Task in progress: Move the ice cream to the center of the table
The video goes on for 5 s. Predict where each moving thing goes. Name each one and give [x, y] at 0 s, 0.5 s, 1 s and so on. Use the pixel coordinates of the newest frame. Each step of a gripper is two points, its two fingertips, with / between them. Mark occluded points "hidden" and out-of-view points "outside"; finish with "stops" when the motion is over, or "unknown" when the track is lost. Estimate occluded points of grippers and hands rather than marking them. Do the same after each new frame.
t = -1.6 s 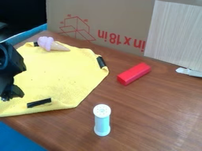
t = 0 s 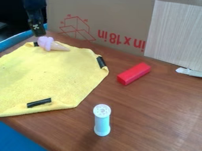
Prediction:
toy ice cream cone with purple scoop: [51, 45] [51, 45] [51, 45] [51, 45] [51, 44] [51, 44] [55, 37] [62, 33] [80, 57] [96, 77] [108, 91]
black robot gripper: [40, 35]/[41, 28] [40, 33]/[41, 26] [45, 38]/[46, 30] [49, 44]/[50, 35] [50, 47]/[51, 38] [49, 46]/[50, 39] [52, 41]/[54, 33] [59, 37]/[60, 30] [76, 62]/[77, 53] [90, 83]/[92, 73] [102, 97]/[104, 86]

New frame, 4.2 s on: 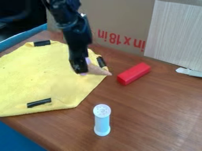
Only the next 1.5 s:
toy ice cream cone with purple scoop: [87, 67] [102, 84] [111, 94] [116, 98]
black robot gripper: [82, 73]/[83, 63] [96, 90]/[97, 80] [106, 101]/[107, 90] [108, 104]/[110, 90]

